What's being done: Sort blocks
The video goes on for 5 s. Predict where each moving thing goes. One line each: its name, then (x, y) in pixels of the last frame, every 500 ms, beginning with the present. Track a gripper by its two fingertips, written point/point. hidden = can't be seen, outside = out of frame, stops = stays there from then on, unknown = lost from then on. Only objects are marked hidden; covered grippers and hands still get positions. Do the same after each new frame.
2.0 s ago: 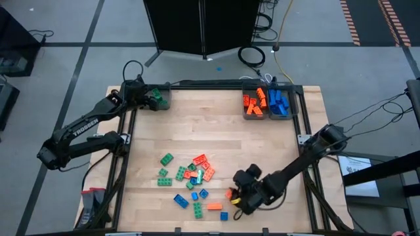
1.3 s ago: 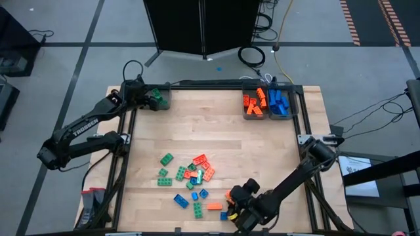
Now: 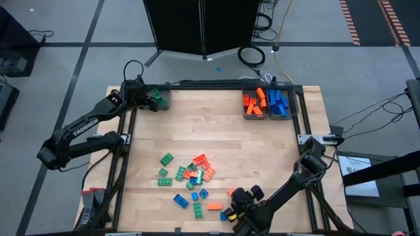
orange brick: (234, 195) (232, 184) (229, 173) (231, 150) (235, 124) (238, 99) (250, 85) (253, 92) (255, 96) stops
robot's right gripper: (236, 201)/(240, 198) (239, 197)/(242, 193) (231, 177)/(234, 173) (230, 149)/(233, 145) (232, 124)/(236, 121) (235, 102)/(239, 100) (247, 89)/(251, 88) (252, 96)/(256, 95) (253, 98)/(257, 97) (249, 99)/(258, 97) (231, 104)/(234, 95)

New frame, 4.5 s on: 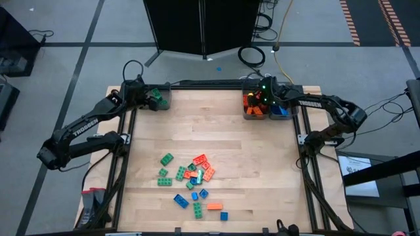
orange brick: (215, 206) (215, 206) (215, 206) (215, 206) (215, 206) (215, 207) (215, 206) (217, 198) (221, 173) (230, 133) (242, 99)
robot's right gripper: (249, 99)/(258, 97) (231, 104)/(234, 95) (220, 171)/(219, 160) (210, 197)/(209, 184) (215, 208)/(215, 196) (215, 212)/(215, 200) (216, 208)/(215, 200) (220, 202)/(219, 197) (221, 177)/(222, 172) (230, 134)/(232, 129) (241, 101)/(244, 97)

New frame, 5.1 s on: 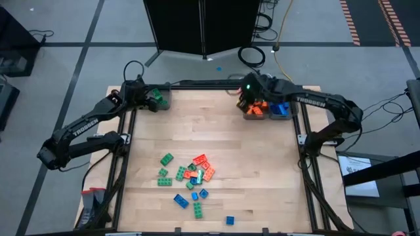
robot's right gripper: (244, 96)/(247, 92) (250, 88)/(254, 86) (247, 95)/(251, 93) (244, 96)/(252, 93) (238, 95)/(243, 90) (227, 161)/(226, 151) (229, 205)/(229, 195) (229, 224)/(230, 213) (229, 223)/(231, 212) (227, 221)/(229, 211) (229, 216)/(231, 211)

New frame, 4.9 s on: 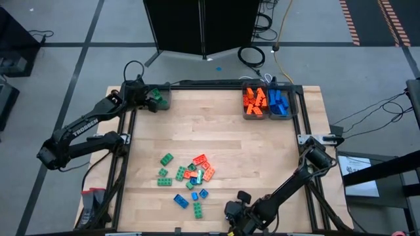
robot's right gripper: (229, 216)/(231, 211) (235, 204)/(237, 198) (230, 168)/(232, 163) (239, 108)/(242, 103) (265, 86)/(269, 83) (274, 92)/(279, 90) (272, 90)/(277, 90) (266, 89)/(273, 88) (233, 113)/(232, 106) (210, 140)/(208, 132) (209, 158)/(204, 149)

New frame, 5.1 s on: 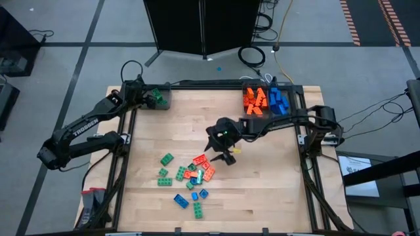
orange brick: (209, 174) (209, 174) (209, 174) (210, 174) (210, 174) (211, 172) (214, 157) (220, 126) (236, 101) (248, 98) (251, 102)
robot's right gripper: (209, 160)/(204, 151) (214, 180)/(206, 171) (211, 181)/(203, 172) (211, 179)/(204, 170) (212, 179)/(206, 170) (210, 176)/(207, 171) (213, 166)/(211, 161) (216, 126)/(216, 121) (234, 101)/(236, 97) (248, 99)/(250, 96) (254, 110)/(256, 107)

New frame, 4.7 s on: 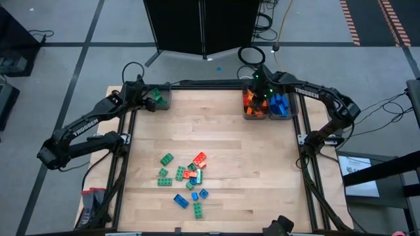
orange brick: (250, 99) (252, 103) (253, 109) (253, 111) hidden hidden hidden (254, 109) hidden hidden hidden
orange brick: (199, 158) (199, 158) (199, 158) (199, 158) (199, 158) (199, 158) (199, 158) (199, 158) (197, 151) (194, 143) (191, 136)
robot's right gripper: (252, 101)/(254, 98) (254, 111)/(256, 107) (253, 114)/(258, 106) (235, 106)/(235, 98) (211, 137)/(206, 127) (204, 151)/(198, 142) (202, 155)/(196, 147) (202, 159)/(196, 152) (203, 162)/(198, 155) (200, 157)/(198, 153) (193, 130)/(191, 125)

